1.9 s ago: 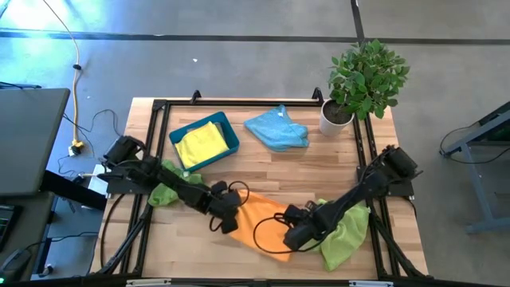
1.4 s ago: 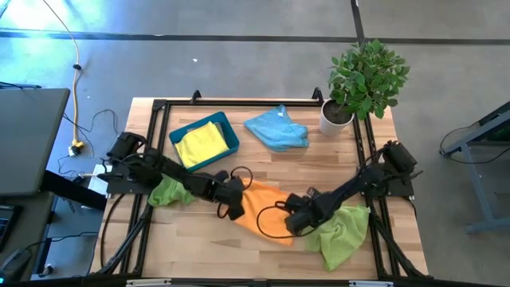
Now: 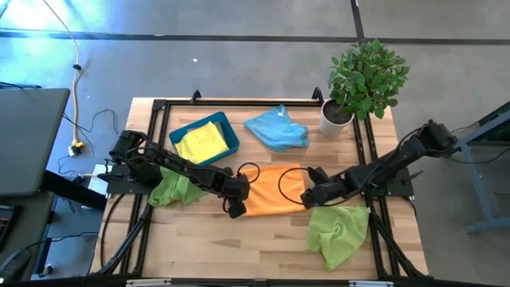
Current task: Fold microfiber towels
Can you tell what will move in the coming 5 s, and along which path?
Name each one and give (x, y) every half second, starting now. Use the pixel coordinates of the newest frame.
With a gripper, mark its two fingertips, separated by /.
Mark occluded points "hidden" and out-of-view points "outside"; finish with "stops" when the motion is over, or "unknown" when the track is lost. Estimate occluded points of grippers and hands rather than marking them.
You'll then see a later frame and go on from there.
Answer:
orange microfiber towel: (271, 191) (271, 191) (271, 192) (273, 193) (271, 194) (263, 196) (256, 197) (249, 204) (244, 211) stops
robot's left gripper: (240, 195)/(241, 199) (237, 196)/(238, 200) (235, 203)/(237, 206) (243, 208)/(245, 212) (250, 216)/(252, 221) (248, 217)/(249, 223) (217, 226)/(215, 234) (199, 197)/(198, 204) (198, 195)/(197, 202) (198, 196)/(198, 204) (201, 206)/(202, 213)
robot's right gripper: (302, 197)/(308, 193) (301, 206)/(309, 202) (301, 204)/(304, 203) (306, 202)/(306, 202) (306, 199)/(306, 199) (281, 197)/(281, 197) (247, 209)/(247, 209) (241, 221)/(241, 221) (238, 236)/(238, 235) (239, 238)/(243, 229) (273, 227)/(273, 219)

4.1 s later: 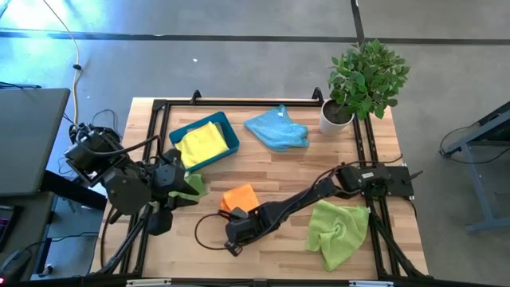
orange microfiber towel: (243, 213) (243, 213) (243, 213) (243, 213) (243, 213) (243, 213) (243, 213) (244, 211) (241, 204) (239, 194) (224, 169)
robot's left gripper: (198, 195)/(197, 202) (198, 200)/(198, 207) (204, 210)/(205, 217) (230, 236)/(231, 247) (243, 241)/(244, 252) (242, 233)/(243, 244) (241, 232)/(242, 239) (241, 235)/(241, 235) (238, 217)/(238, 217) (238, 187)/(238, 187) (220, 145)/(220, 145)
robot's right gripper: (238, 237)/(239, 236) (245, 236)/(248, 227) (279, 225)/(278, 217) (272, 238)/(270, 229) (269, 235)/(266, 226) (266, 236)/(264, 228) (265, 234)/(264, 229) (266, 228)/(266, 227) (262, 211)/(261, 207) (285, 188)/(284, 179) (290, 156)/(292, 147)

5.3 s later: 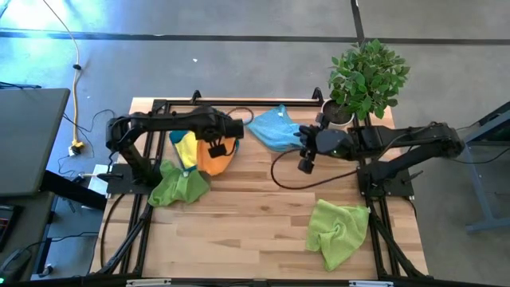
orange microfiber towel: (216, 154) (209, 149) (202, 144) (199, 142) stops
green microfiber towel: (338, 232) (338, 232) (338, 232) (338, 232) (338, 232) (338, 232) (338, 232) (325, 226) (308, 218) (309, 219) (309, 213)
robot's left gripper: (210, 131)/(210, 131) (198, 126)/(198, 126) (188, 127)/(188, 127) (185, 127)/(189, 131) (194, 131)/(199, 138) (245, 170)/(250, 177) (266, 210)/(270, 219) (262, 221)/(265, 231) (263, 220)/(265, 231) (260, 214)/(262, 225) (263, 205)/(265, 215)
robot's right gripper: (290, 143)/(293, 135) (291, 135)/(295, 127) (291, 134)/(295, 127) (291, 135)/(295, 128) (298, 148)/(301, 141) (333, 189)/(337, 183) (334, 216)/(338, 211) (322, 218)/(323, 212) (278, 196)/(280, 190) (304, 225)/(305, 220) (319, 221)/(321, 216)

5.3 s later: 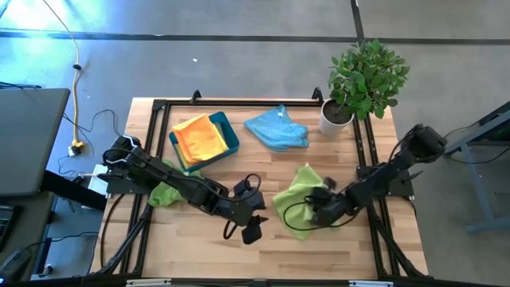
green microfiber towel: (304, 204) (294, 207) (293, 208) (293, 208) (295, 221) (293, 219) (291, 217) (289, 215) (287, 211) stops
robot's left gripper: (266, 209)/(268, 219) (264, 208)/(267, 218) (269, 200)/(270, 210) (265, 202)/(267, 211) (266, 242)/(267, 250) (278, 220)/(278, 229) (280, 188)/(279, 197) (275, 187)/(274, 196) (260, 185)/(260, 193) (254, 192)/(254, 200) (251, 204)/(250, 212)
robot's right gripper: (308, 204)/(310, 198) (293, 218)/(294, 213) (317, 214)/(321, 210) (313, 190)/(316, 185) (302, 188)/(306, 184) (309, 216)/(313, 211) (311, 218)/(316, 214) (305, 195)/(309, 190) (302, 197)/(306, 193) (302, 206)/(307, 202) (304, 189)/(307, 184)

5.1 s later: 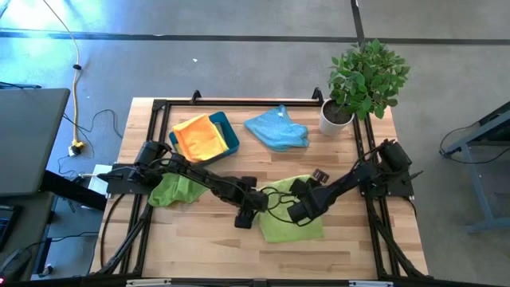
green microfiber towel: (290, 210) (284, 208) (281, 208) (281, 208) (281, 208) (281, 209) (279, 207) (277, 204) stops
robot's left gripper: (252, 201)/(251, 210) (263, 211)/(263, 220) (263, 231)/(264, 240) (262, 233)/(263, 243) (263, 229)/(265, 239) (263, 228)/(265, 238) (269, 230)/(271, 240) (273, 232)/(275, 242) (265, 226)/(267, 235) (254, 217)/(258, 225) (254, 223)/(257, 228)
robot's right gripper: (304, 188)/(307, 183) (311, 209)/(313, 203) (309, 236)/(308, 230) (315, 239)/(314, 232) (313, 236)/(313, 233) (311, 230)/(311, 230) (304, 225)/(304, 225) (299, 219)/(299, 219) (301, 216)/(301, 216) (303, 210)/(303, 210) (302, 201)/(302, 201)

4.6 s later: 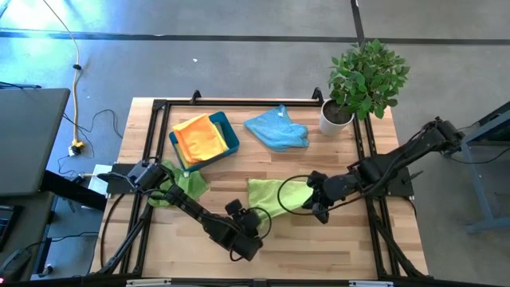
green microfiber towel: (276, 201) (275, 201) (274, 202) (273, 202) (273, 202) (273, 202) (273, 202) (273, 202) (273, 201) (276, 199) (271, 172)
robot's left gripper: (253, 216)/(257, 224) (256, 227)/(259, 232) (258, 232)/(262, 239) (261, 234)/(267, 239) (263, 230)/(269, 234) (265, 232)/(271, 236) (264, 230)/(271, 233) (267, 228)/(269, 229) (262, 236)/(262, 236) (236, 202)/(236, 202) (234, 157)/(234, 157)
robot's right gripper: (303, 207)/(303, 207) (301, 199)/(301, 199) (300, 196)/(300, 196) (300, 195)/(300, 195) (299, 192)/(299, 192) (299, 192)/(299, 192) (296, 189)/(296, 189) (296, 188)/(296, 188) (300, 199)/(300, 199) (304, 185)/(304, 185) (303, 151)/(303, 151)

